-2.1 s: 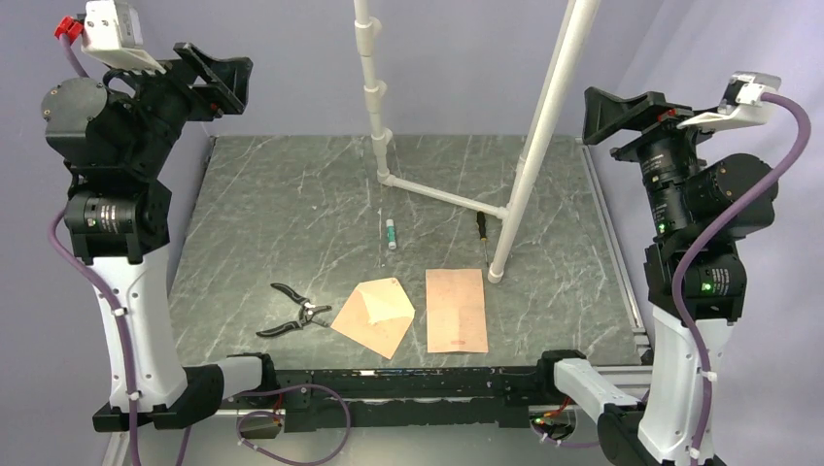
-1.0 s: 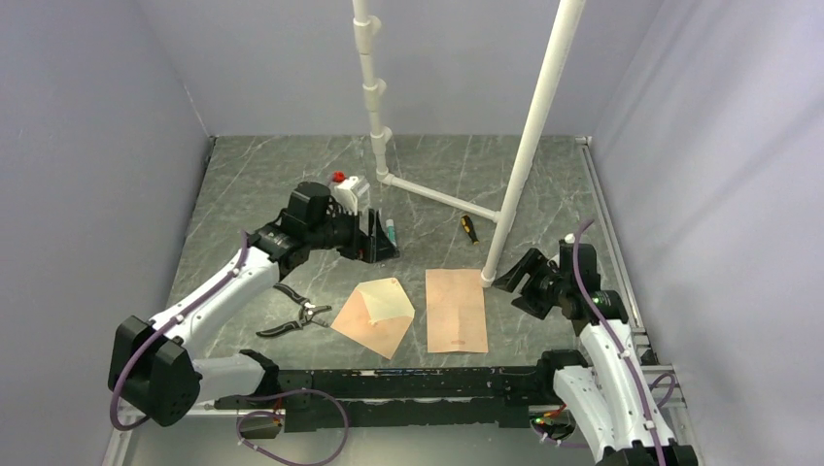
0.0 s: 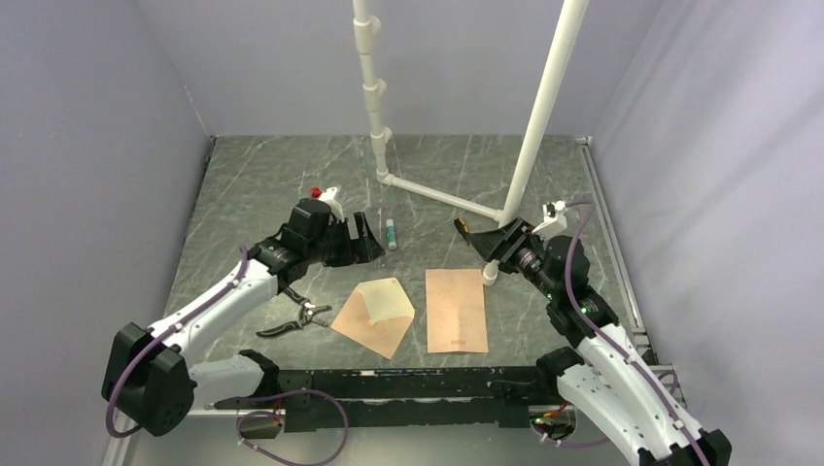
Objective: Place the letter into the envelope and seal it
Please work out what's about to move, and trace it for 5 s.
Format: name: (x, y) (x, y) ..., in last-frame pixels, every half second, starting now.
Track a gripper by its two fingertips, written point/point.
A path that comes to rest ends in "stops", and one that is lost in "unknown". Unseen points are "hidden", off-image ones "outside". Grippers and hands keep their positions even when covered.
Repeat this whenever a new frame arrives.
robot's left gripper: (353, 255)/(383, 251) (349, 262)/(378, 256) (343, 274)/(373, 267) (370, 288)/(395, 282) (415, 277)/(440, 272) (413, 292)/(441, 284) (422, 296)/(448, 285) (432, 295)/(452, 284) (437, 284)/(455, 272) (445, 271)/(461, 259) (431, 276)/(455, 267)
robot's right gripper: (471, 234)/(484, 241) (501, 232)/(518, 245) (475, 249)/(493, 256) (468, 302)/(487, 310) (465, 316)/(482, 324) (470, 326)/(480, 332) (468, 325)/(477, 330) stops

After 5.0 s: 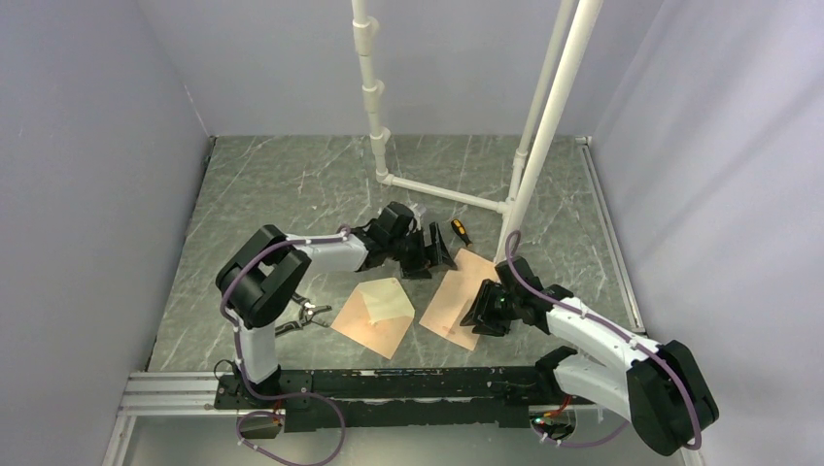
peach letter sheet: (461, 300) (461, 300) (459, 292) (432, 247) (441, 198) (443, 187) (447, 161) (438, 170) (417, 191) (402, 209) (396, 221)
robot's left gripper: (430, 275)/(455, 267) (446, 284)/(465, 277) (459, 277)/(459, 277) (431, 230)/(431, 230) (425, 175)/(425, 175) (416, 168)/(418, 167) (413, 181)/(413, 181) (410, 172)/(410, 172) (404, 171)/(404, 171) (395, 197)/(395, 197) (392, 206)/(392, 206)
robot's right gripper: (462, 323)/(474, 329) (462, 323)/(474, 329) (460, 309)/(473, 316) (461, 244)/(481, 254) (449, 185)/(455, 185) (464, 177)/(464, 177) (468, 154)/(468, 154) (469, 173)/(470, 169) (473, 201)/(482, 164) (442, 210)/(451, 182) (439, 237)/(435, 215)

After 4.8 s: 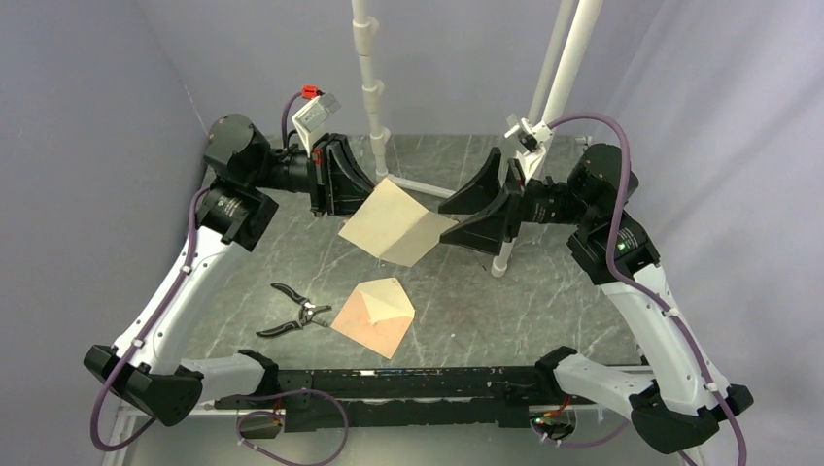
peach letter sheet: (397, 221) (395, 219) (404, 204) (413, 190) (419, 202) (417, 207) (410, 182) (409, 164) (414, 154) (412, 177) (409, 182)
robot's left gripper: (393, 207)/(393, 207) (394, 202)/(392, 206) (325, 153)/(351, 159) (366, 170)/(376, 191) (409, 201)/(412, 220) (410, 214)/(410, 214) (403, 191)/(403, 191) (404, 164)/(404, 164) (405, 169)/(407, 173) (409, 197)/(409, 210) (410, 202)/(410, 202)
robot's right gripper: (441, 234)/(439, 208) (430, 217)/(430, 217) (464, 175)/(464, 175) (436, 186)/(437, 186) (431, 191)/(431, 191) (425, 191)/(425, 191) (440, 176)/(451, 166) (414, 164)/(414, 159) (421, 149)/(421, 149) (419, 174)/(419, 174) (412, 186)/(413, 179)

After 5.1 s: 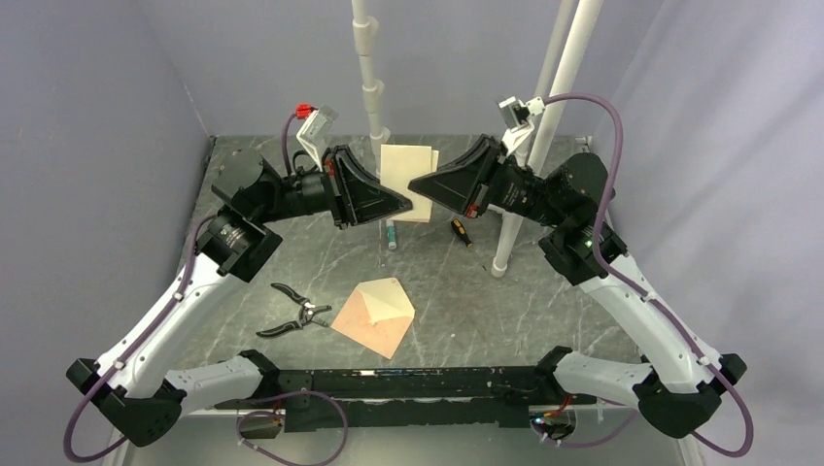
peach letter sheet: (408, 183) (411, 192) (401, 259) (405, 274) (411, 286) (415, 292) (416, 287) (411, 294) (407, 301) stops
peach envelope with cream flap: (376, 317) (376, 317) (376, 317) (377, 316) (384, 310) (388, 306) (389, 306) (388, 312) stops
robot's left gripper: (411, 200)/(411, 200) (385, 211)/(402, 220) (322, 323)/(357, 313) (337, 334)/(370, 321) (348, 321)/(370, 312) (346, 294)/(371, 285) (338, 314)/(364, 301) (349, 318)/(374, 303) (355, 318)/(377, 302) stops
robot's right gripper: (409, 182)/(409, 181) (415, 183)/(415, 183) (401, 261)/(401, 261) (405, 269)/(405, 269) (408, 276)/(408, 276) (412, 298)/(412, 298) (413, 287)/(414, 287) (413, 291)/(414, 291) (407, 301)/(407, 301) (399, 301)/(400, 301) (399, 303)/(414, 300)

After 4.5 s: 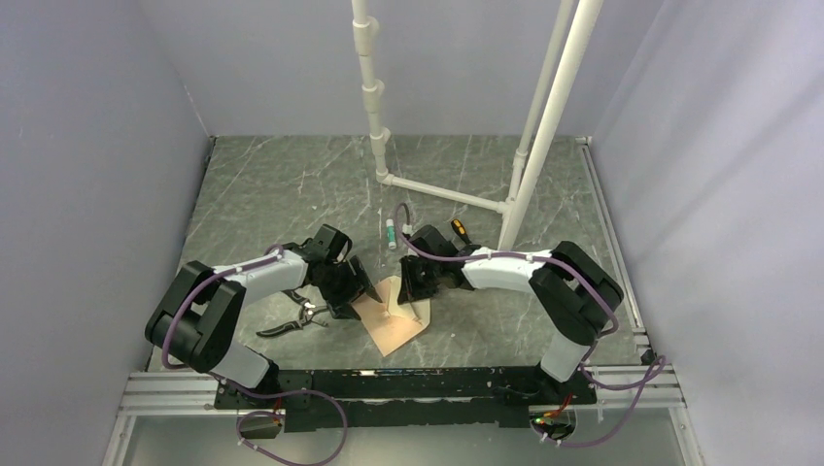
peach letter sheet: (406, 300) (405, 302) (403, 304) (400, 308) (399, 311) (399, 313) (399, 315) (399, 315) (399, 315) (399, 315) hidden
robot's left gripper: (358, 317)/(379, 301) (358, 317)/(379, 302) (359, 317)/(380, 302) (362, 315)/(382, 301) (363, 314)/(381, 301) (366, 312)/(382, 300) (361, 309)/(378, 297) (356, 310)/(376, 296) (366, 310)/(381, 298) (365, 308)/(379, 297) (334, 274)/(359, 262)
robot's right gripper: (399, 302)/(399, 302) (399, 302)/(415, 300) (396, 302)/(410, 300) (387, 306)/(401, 304) (389, 301)/(403, 299) (385, 305)/(398, 303) (391, 293)/(404, 291) (397, 296)/(413, 295) (390, 306)/(405, 306) (389, 305)/(404, 305) (392, 252)/(414, 250)

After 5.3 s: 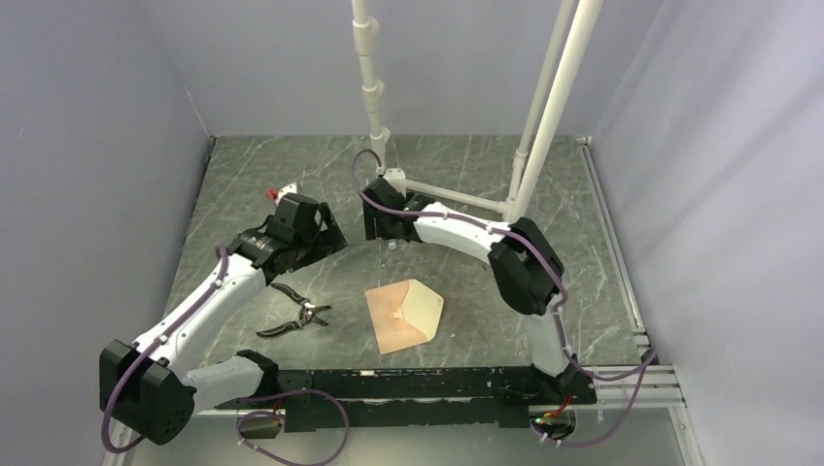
green and white glue stick: (391, 234) (394, 233) (396, 232) (387, 213) (368, 177) (364, 174) (363, 186) (359, 199) (359, 216) (358, 229) (356, 234)
robot's left gripper: (309, 257)/(342, 241) (298, 254)/(328, 233) (310, 250)/(337, 230) (339, 228)/(362, 215) (361, 185)/(372, 184) (371, 183)/(372, 183) (362, 196)/(363, 200) (359, 202)/(360, 207) (360, 221)/(361, 226) (359, 250)/(359, 255) (357, 243)/(358, 248)
robot's right gripper: (375, 231)/(402, 229) (388, 231)/(405, 229) (395, 227)/(401, 227) (379, 188)/(385, 190) (361, 164)/(364, 166) (358, 163)/(361, 165) (354, 177)/(370, 180) (363, 190)/(369, 190) (364, 209)/(370, 207) (374, 200)/(375, 200) (356, 219)/(374, 208)

